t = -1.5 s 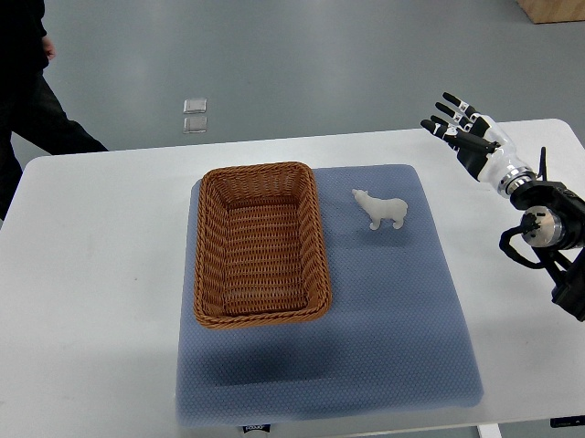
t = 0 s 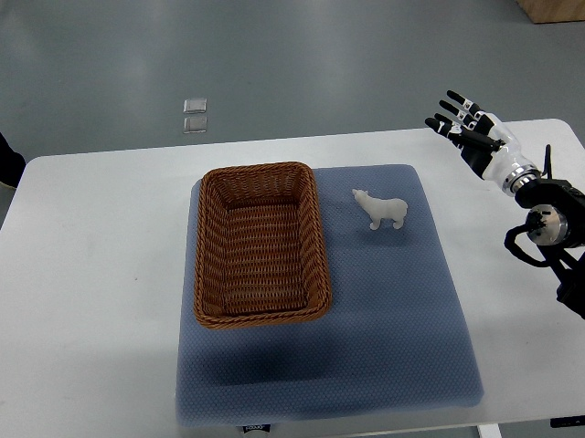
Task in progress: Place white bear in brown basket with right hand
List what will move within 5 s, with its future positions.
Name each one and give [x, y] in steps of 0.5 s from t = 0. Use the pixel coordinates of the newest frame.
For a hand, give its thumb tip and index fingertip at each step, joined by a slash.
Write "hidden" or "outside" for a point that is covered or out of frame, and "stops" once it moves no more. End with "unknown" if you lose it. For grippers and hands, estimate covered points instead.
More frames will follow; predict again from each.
white toy bear: [381, 209] [381, 209] [381, 209] [381, 209] [381, 209] [381, 209] [381, 209] [382, 207] [380, 200] [346, 180] [296, 204]
black and white robot hand: [450, 136]/[426, 120] [447, 137]/[423, 123] [433, 144]/[418, 130] [405, 155]/[413, 140] [383, 191]/[389, 157] [382, 223]/[373, 174] [388, 231]/[371, 186] [391, 225]/[377, 191] [391, 211]/[381, 185] [358, 191]/[348, 161] [312, 211]/[290, 189]

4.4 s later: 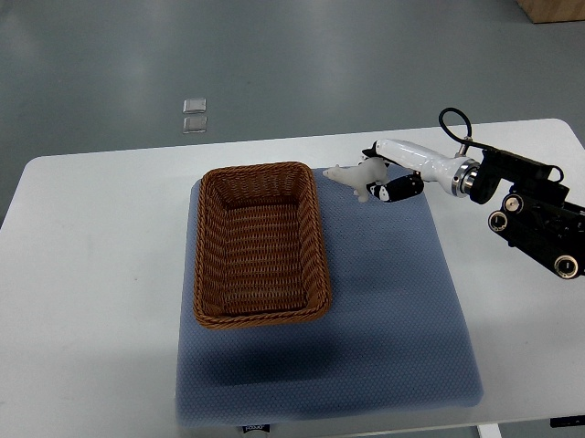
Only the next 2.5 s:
white toy bear: [358, 177] [301, 193] [279, 246] [282, 273] stops
black and white robot hand: [369, 188]/[362, 157] [316, 201]/[296, 176] [295, 249]/[266, 237] [302, 233]/[257, 192] [339, 188]/[323, 159] [376, 142]/[389, 126]

